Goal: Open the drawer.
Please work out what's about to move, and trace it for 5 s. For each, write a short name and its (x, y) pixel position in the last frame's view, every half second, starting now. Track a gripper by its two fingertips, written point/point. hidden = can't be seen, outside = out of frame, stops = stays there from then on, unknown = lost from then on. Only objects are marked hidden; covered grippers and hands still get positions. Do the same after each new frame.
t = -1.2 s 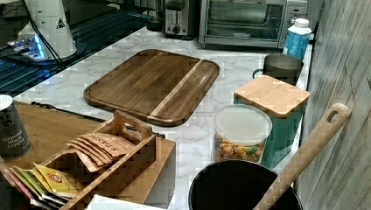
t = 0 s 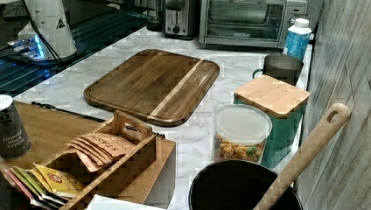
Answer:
black robot gripper: outside outside outside (109, 64)/(136, 52) (96, 85)/(123, 70) (83, 106)/(110, 87) (85, 112)/(114, 92) (89, 114)/(120, 95) (88, 119)/(118, 102) (87, 123)/(117, 108) (88, 123)/(118, 109)

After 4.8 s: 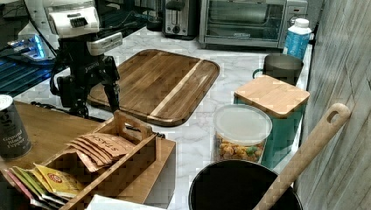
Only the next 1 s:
wooden drawer with black handle: (94, 124) (100, 118) (105, 113)
black robot gripper: (86, 126)/(116, 112) (92, 118)/(121, 104) (97, 111)/(125, 96)

